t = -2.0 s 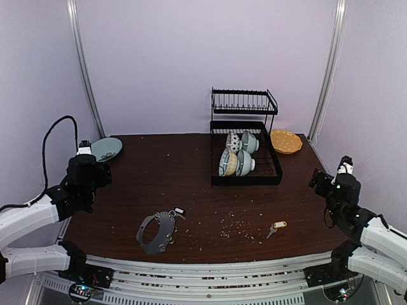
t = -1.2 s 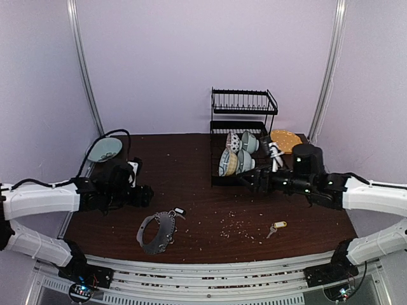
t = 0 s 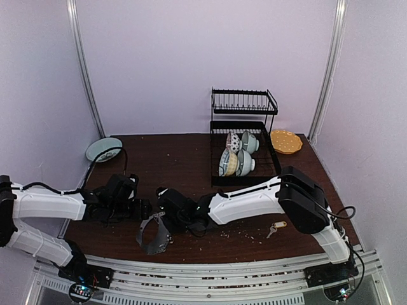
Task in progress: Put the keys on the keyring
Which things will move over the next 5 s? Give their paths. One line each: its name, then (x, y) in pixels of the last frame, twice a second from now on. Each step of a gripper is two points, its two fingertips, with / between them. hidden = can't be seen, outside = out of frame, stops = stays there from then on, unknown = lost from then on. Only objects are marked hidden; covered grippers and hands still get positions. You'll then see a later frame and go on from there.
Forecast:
metal keyring holder plate: (155, 233) (165, 231) (181, 201) (196, 177) (203, 174) (198, 168) (193, 166) (197, 164) (198, 164) (195, 166) (190, 184)
small silver keyring: (168, 237) hidden (187, 165) (193, 155) (201, 145) (201, 142) (199, 142) (200, 139) (200, 140) (200, 146) (203, 169)
key with black tag: hidden hidden (180, 189) (187, 182) (193, 182) (187, 179) (176, 176) (183, 176) (186, 177) (181, 181) (164, 201)
left gripper: (151, 205)/(149, 216) (152, 199)/(150, 210) (152, 181)/(159, 192) (166, 178)/(176, 196) (180, 184)/(194, 202) (188, 182)/(199, 192) (182, 181)/(190, 186) (177, 177)/(188, 188) (185, 179)/(190, 186) (181, 182)/(184, 185) (177, 195)/(179, 198)
right gripper: (162, 217)/(167, 225) (166, 211)/(170, 216) (180, 179)/(182, 183) (192, 156)/(193, 159) (199, 147)/(200, 150) (199, 143)/(200, 147) (197, 143)/(198, 146) (198, 140)/(198, 144) (198, 141)/(198, 144) (202, 145)/(202, 152) (224, 159)/(223, 181)

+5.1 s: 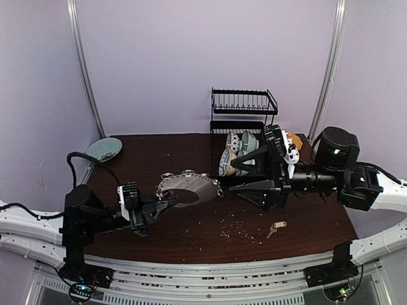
metal keyring holder plate: (189, 189) (197, 205) (200, 208) (200, 207) (200, 207) (201, 207) (205, 209) (205, 210) (202, 210) (207, 209) (209, 211)
small silver keyring: (204, 175) (216, 195) (217, 200) (217, 199) (218, 198) (220, 197) (220, 199) (218, 198) (218, 202) (227, 207) (231, 210)
key with black tag: (159, 207) (172, 220) (174, 221) (175, 219) (173, 221) (175, 217) (173, 218) (170, 220) (166, 222) (172, 226) (178, 228)
left gripper: (176, 199)/(177, 202) (183, 210)/(184, 214) (185, 213)/(185, 217) (186, 212)/(186, 216) (187, 212)/(187, 217) (187, 211)/(187, 216) (190, 214)/(190, 219) (191, 216)/(191, 221) (187, 215)/(187, 219) (191, 209)/(191, 213) (192, 211)/(192, 215)
right gripper: (231, 163)/(230, 190) (219, 191)/(217, 210) (231, 186)/(234, 205) (224, 191)/(225, 207) (222, 194)/(222, 202) (223, 196)/(224, 200) (224, 197)/(225, 201) (227, 192)/(229, 200) (238, 185)/(243, 207) (240, 196)/(247, 219) (235, 200)/(241, 218)

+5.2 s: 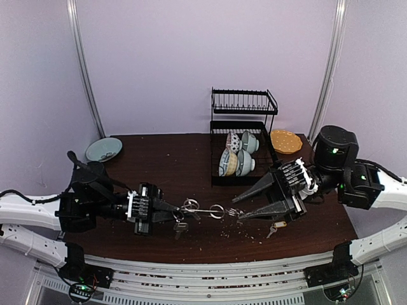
metal keyring holder plate: (209, 212) (209, 205) (207, 198) (213, 207) (219, 211) (215, 201) (202, 187) (202, 188) (203, 189) (205, 196) (209, 205)
small silver keyring: (232, 212) (230, 205) (227, 195) (230, 202) (231, 206) (228, 191) (216, 174) (216, 176) (216, 179) (215, 186) (214, 195)
key with black tag: (180, 229) (182, 223) (178, 218) (177, 223) (180, 226) (181, 218) (173, 207) (174, 208) (176, 209) (178, 213) (181, 218)
left gripper: (193, 212)/(193, 215) (193, 207)/(193, 210) (190, 203)/(190, 207) (198, 210)/(198, 214) (208, 216)/(208, 220) (206, 209)/(206, 213) (194, 195)/(194, 199) (193, 196)/(193, 200) (192, 197)/(192, 201) (185, 187)/(187, 201) (175, 173)/(179, 201)
right gripper: (233, 201)/(238, 218) (232, 201)/(233, 209) (230, 192)/(230, 198) (232, 200)/(233, 204) (234, 203)/(235, 208) (233, 187)/(235, 201) (229, 164)/(230, 189) (220, 169)/(221, 187) (214, 178)/(214, 187) (213, 189)/(214, 193) (214, 198)/(215, 201)

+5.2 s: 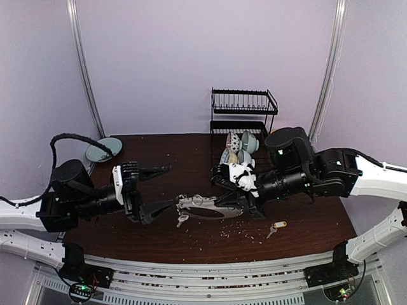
metal keyring holder plate: (210, 208) (209, 210) (208, 210) (207, 209) (209, 207) (208, 203) (206, 206) (205, 207) (208, 209) (208, 212) (202, 215)
small silver keyring: (214, 198) (212, 200) (211, 200) (211, 198) (212, 197) (211, 197) (210, 199) (211, 200) (212, 203) (215, 204) (209, 208)
key with black tag: (182, 220) (181, 224) (178, 225) (173, 223) (173, 218) (175, 216) (176, 218) (175, 218) (177, 218) (178, 221) (173, 226)
left gripper: (171, 168)/(176, 201) (187, 180)/(192, 205) (195, 194)/(200, 216) (197, 191)/(198, 203) (202, 199)/(203, 203) (200, 200)/(200, 203) (201, 201)/(201, 204) (200, 201)/(200, 205) (203, 204)/(203, 208) (205, 207)/(205, 210) (198, 211)/(198, 214)
right gripper: (214, 201)/(215, 205) (213, 202)/(213, 206) (212, 202)/(212, 206) (211, 201)/(212, 205) (212, 200)/(213, 203) (220, 187)/(220, 202) (215, 193)/(214, 202) (211, 198)/(210, 203) (213, 201)/(214, 205) (232, 190)/(233, 196) (228, 193)/(231, 205)

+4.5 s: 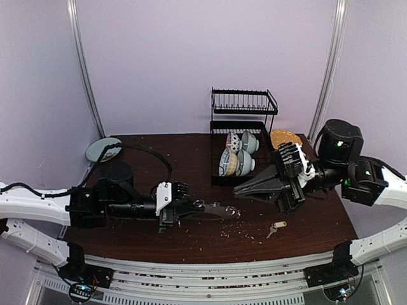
metal keyring holder plate: (208, 212) (202, 215) (197, 190) (200, 191) (201, 198) (200, 194) (199, 191) (198, 193) (197, 191) (199, 182) (207, 170)
small silver keyring: (216, 205) (208, 208) (206, 188) (209, 195) (211, 210) (213, 209) (213, 207) (214, 209) (214, 207) (213, 193) (214, 175)
key with black tag: (178, 221) (173, 227) hidden hidden (178, 200) (179, 198) (179, 197) (178, 199) (176, 197) (174, 193) hidden
left gripper: (205, 207)/(205, 210) (197, 211)/(197, 214) (193, 192)/(194, 195) (196, 193)/(197, 196) (199, 205)/(201, 208) (201, 203)/(203, 206) (202, 201)/(205, 204) (201, 202)/(204, 205) (200, 199)/(203, 202) (199, 190)/(202, 193) (200, 176)/(202, 179)
right gripper: (234, 189)/(235, 195) (227, 193)/(230, 206) (234, 164)/(231, 175) (237, 161)/(232, 174) (226, 179)/(223, 192) (220, 187)/(218, 199) (215, 194)/(213, 205) (215, 202)/(214, 208) (220, 206)/(219, 212) (225, 201)/(225, 209) (224, 183)/(223, 197)

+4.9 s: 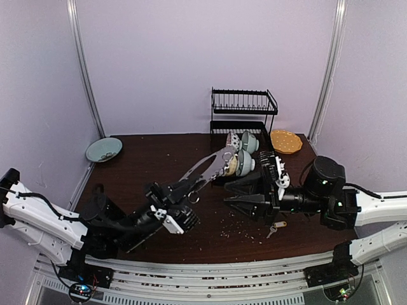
metal keyring holder plate: (207, 171) (210, 167) (212, 164) (210, 163) (205, 165) (200, 164) (197, 164) (193, 162) (175, 150) (173, 159) (174, 171)
small silver keyring: (214, 176) (213, 170) (212, 166) (212, 164) (209, 167) (211, 184) (216, 203) (225, 196) (234, 195) (233, 188) (222, 213)
key with black tag: hidden hidden hidden hidden hidden hidden hidden hidden (149, 183) (148, 192) (150, 203)
left gripper: (200, 176)/(202, 179) (201, 174)/(203, 177) (202, 172)/(204, 175) (201, 172)/(204, 174) (197, 171)/(199, 174) (191, 170)/(194, 174) (187, 170)/(189, 173) (183, 167)/(186, 171) (165, 156)/(167, 160) (158, 167)/(160, 171) (155, 178)/(157, 182)
right gripper: (225, 186)/(224, 201) (219, 172)/(217, 182) (215, 164)/(213, 173) (212, 165)/(212, 169) (210, 168)/(209, 172) (212, 184)/(211, 188) (217, 202)/(216, 206) (225, 196)/(225, 199) (235, 195)/(235, 198) (234, 188)/(234, 192) (224, 212)/(224, 215)

